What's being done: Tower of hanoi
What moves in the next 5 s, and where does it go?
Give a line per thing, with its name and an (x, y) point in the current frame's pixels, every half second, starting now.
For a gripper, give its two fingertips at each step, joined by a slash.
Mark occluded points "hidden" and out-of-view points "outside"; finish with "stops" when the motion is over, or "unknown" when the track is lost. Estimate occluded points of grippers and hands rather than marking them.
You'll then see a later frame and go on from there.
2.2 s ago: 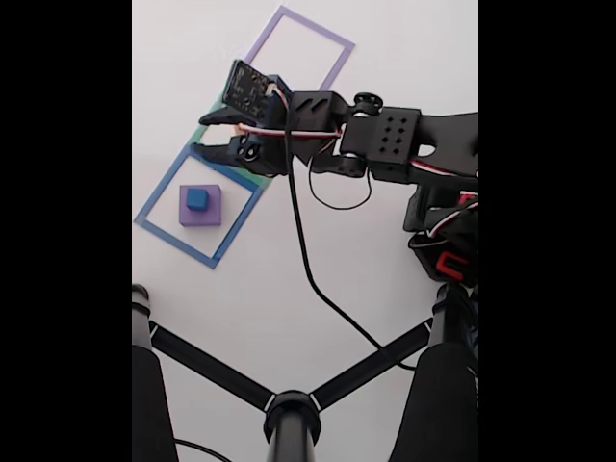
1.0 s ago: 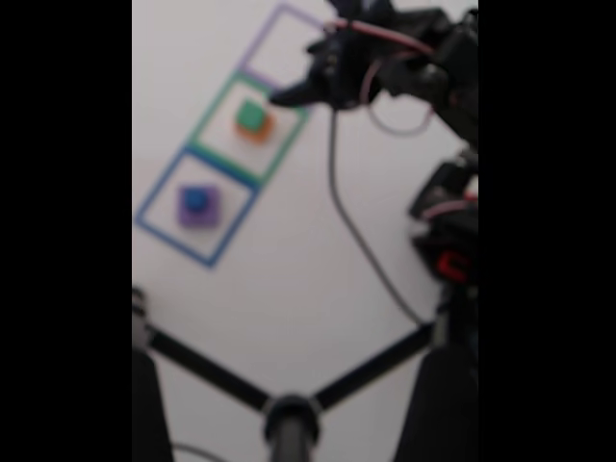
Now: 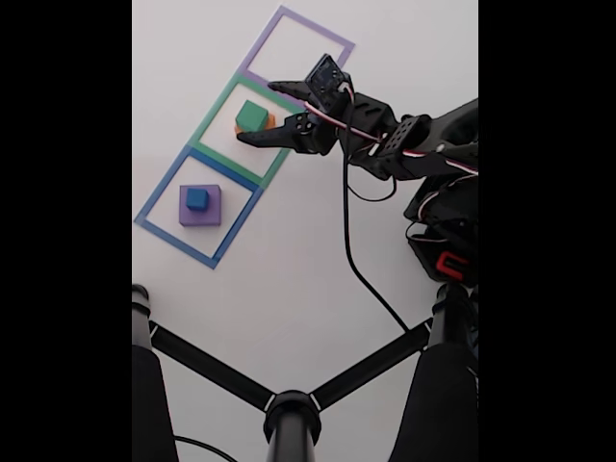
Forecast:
green cube: (252, 117) (252, 117) (252, 117) (252, 117) (252, 117) (252, 117) (251, 117) (246, 102) (255, 44) (279, 14) (306, 19)
black robot gripper: (269, 85)/(237, 137) (257, 89)/(227, 139) (254, 93)/(226, 145) (255, 99)/(228, 149) (256, 102)/(230, 147) (256, 103)/(234, 138) (255, 104)/(237, 128) (250, 88)/(231, 113) (263, 32)/(241, 57) (289, 5)/(264, 28) (316, 11)/(290, 31)

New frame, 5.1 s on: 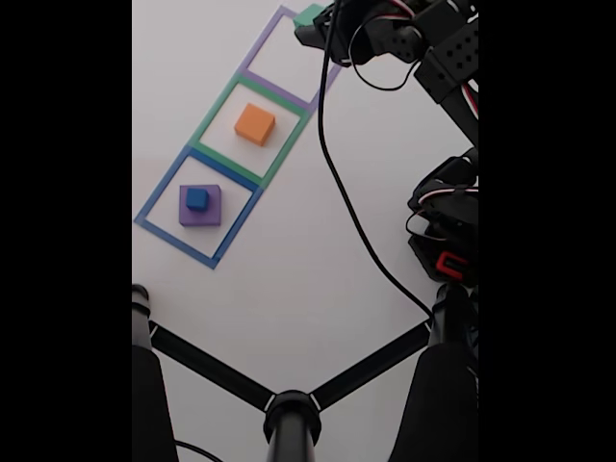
green cube: (311, 20) (306, 58) stops
black robot gripper: (321, 13)/(295, 32) (316, 48)/(290, 65) (310, 47)/(286, 63) (309, 47)/(285, 62) (310, 42)/(278, 63) (308, 40)/(276, 70) (305, 42)/(281, 81) (301, 44)/(286, 91) (273, 92)/(260, 146) (245, 140)/(235, 200) (232, 162)/(223, 224)

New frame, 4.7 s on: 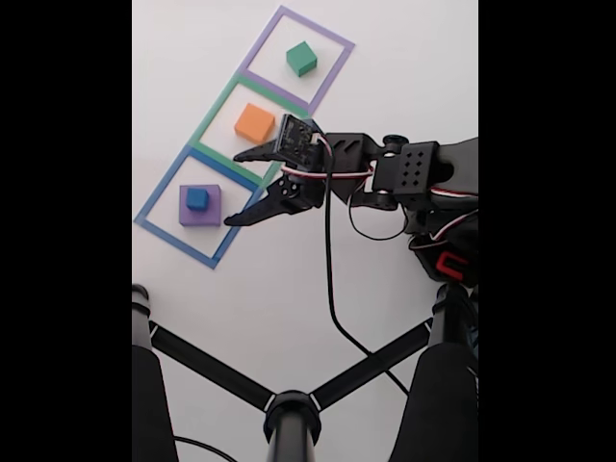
small blue cube: (197, 199) (197, 199) (197, 199) (197, 199) (197, 199) (197, 199) (197, 200) (195, 199) (193, 178) (229, 101) (300, 24)
black robot gripper: (234, 159)/(224, 221) (230, 165)/(221, 226) (209, 174)/(203, 235) (202, 179)/(198, 240) (196, 181)/(192, 242) (193, 186)/(188, 235) (192, 187)/(188, 218) (191, 186)/(185, 209) (190, 166)/(183, 191) (232, 88)/(217, 117) (310, 12)/(285, 40)

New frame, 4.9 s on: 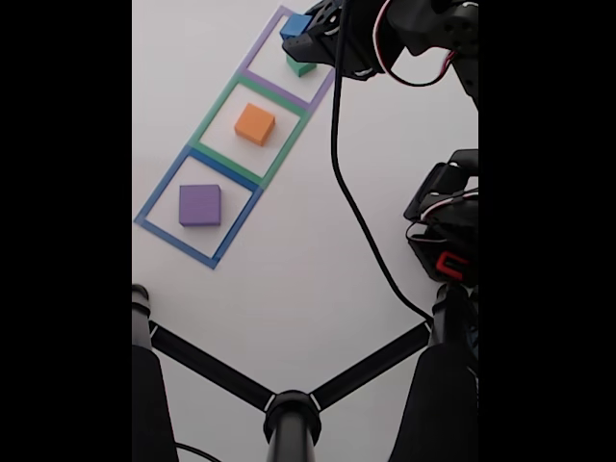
small blue cube: (296, 28) (312, 9) (305, 24) (303, 34) (303, 41) (304, 49) stops
black robot gripper: (307, 15)/(282, 44) (321, 0)/(298, 22) (315, 15)/(292, 33) (313, 25)/(289, 41) (312, 33)/(290, 47) (312, 40)/(291, 53) (312, 41)/(292, 54) (311, 38)/(279, 59) (315, 16)/(282, 41) (338, 17)/(312, 51) (335, 32)/(308, 82)

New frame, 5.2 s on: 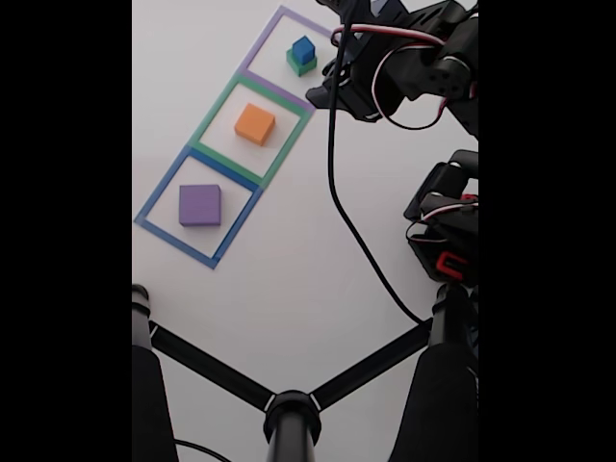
orange cube: (255, 124) (255, 124) (255, 124) (255, 124) (255, 124) (255, 124) (255, 124) (250, 117) (255, 100) (278, 105) (289, 133)
black robot gripper: (334, 38)/(306, 94) (294, 91)/(258, 146) (279, 90)/(245, 143) (273, 95)/(241, 149) (267, 101)/(237, 154) (263, 105)/(236, 152) (261, 107)/(239, 141) (257, 100)/(235, 131) (264, 80)/(240, 117) (284, 80)/(263, 128) (289, 104)/(274, 160)

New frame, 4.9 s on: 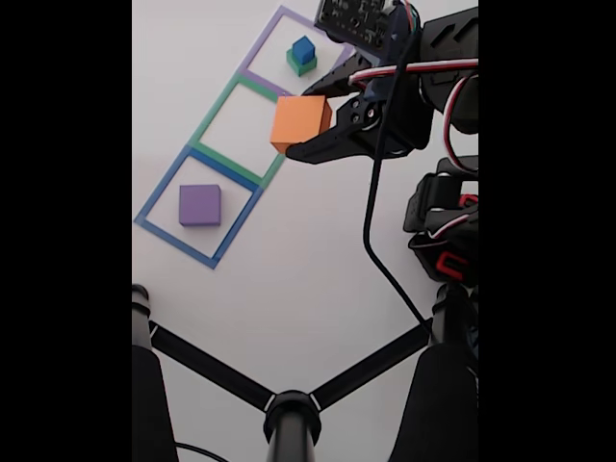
orange cube: (301, 124) (240, 167) (213, 185) (201, 196) (199, 200) stops
black robot gripper: (301, 94)/(286, 152) (239, 143)/(228, 191) (213, 162)/(204, 205) (201, 175)/(193, 215) (195, 181)/(189, 219) (195, 181)/(188, 220) (191, 173)/(183, 220) (207, 126)/(194, 168) (320, 21)/(295, 60) (363, 0)/(334, 35) (334, 23)/(300, 54)

